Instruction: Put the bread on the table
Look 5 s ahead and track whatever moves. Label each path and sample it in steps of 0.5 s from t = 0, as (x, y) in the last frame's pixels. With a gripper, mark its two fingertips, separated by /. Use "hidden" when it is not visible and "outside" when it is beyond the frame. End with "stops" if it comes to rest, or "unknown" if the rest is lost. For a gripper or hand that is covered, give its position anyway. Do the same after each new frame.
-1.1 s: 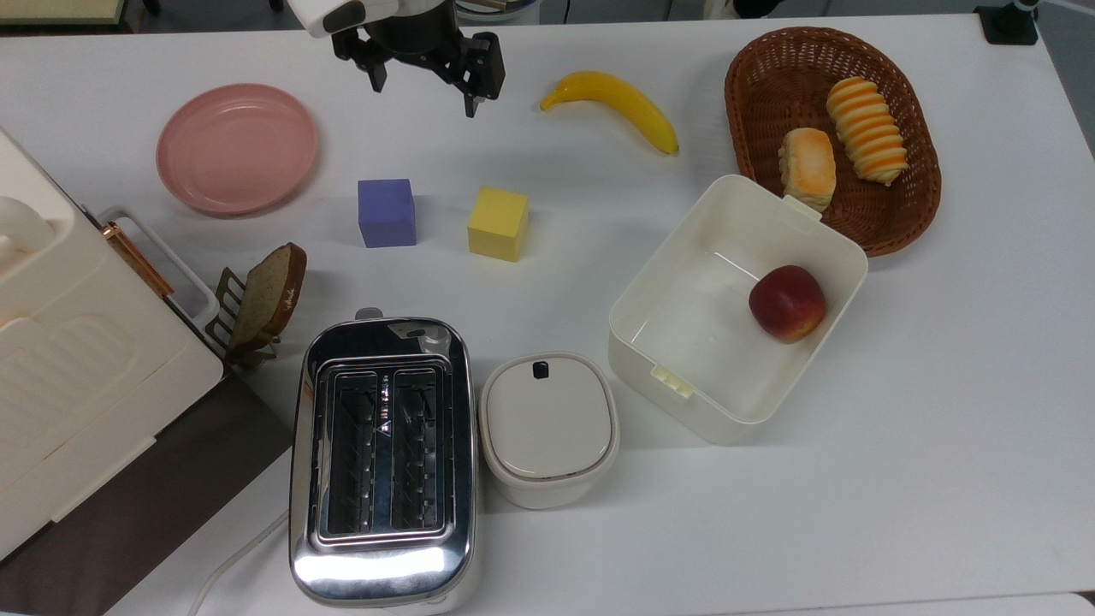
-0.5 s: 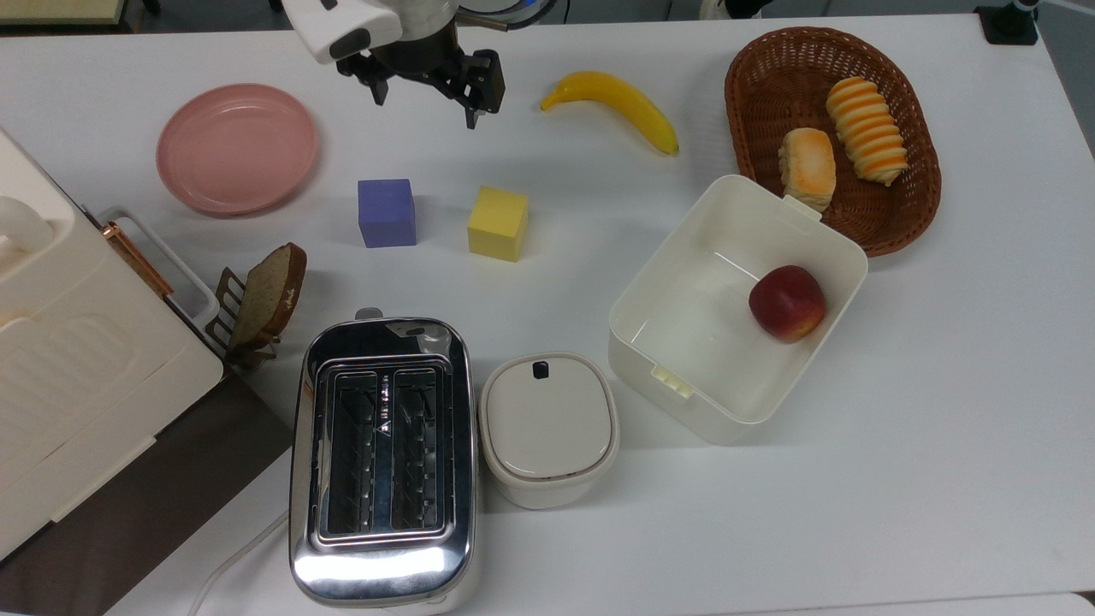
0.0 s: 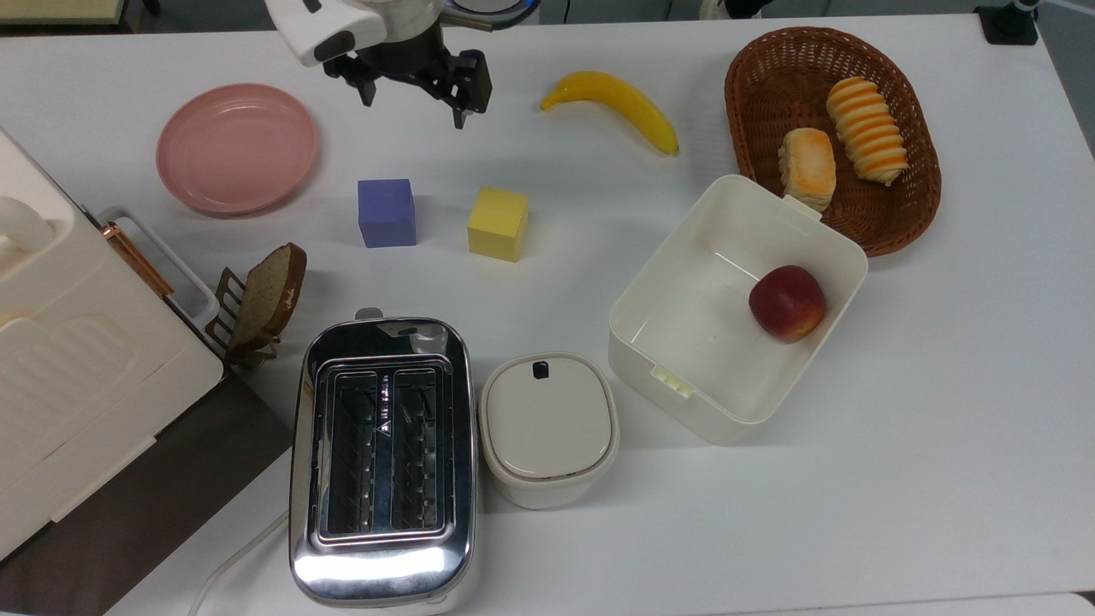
plain golden bread roll: (808, 168) (808, 168) (808, 168) (808, 168) (808, 168) (809, 169) (799, 152) (779, 122) (638, 144) (552, 179) (549, 178)
gripper: (375, 98)/(457, 119) (376, 117)/(456, 137) (392, 136)/(472, 153) (571, 133)/(650, 139) (715, 145)/(787, 154) (789, 145)/(857, 156) (804, 168)/(837, 174) (771, 114)/(787, 116) (625, 130)/(635, 130) (478, 141)/(552, 145) (388, 117)/(472, 127)

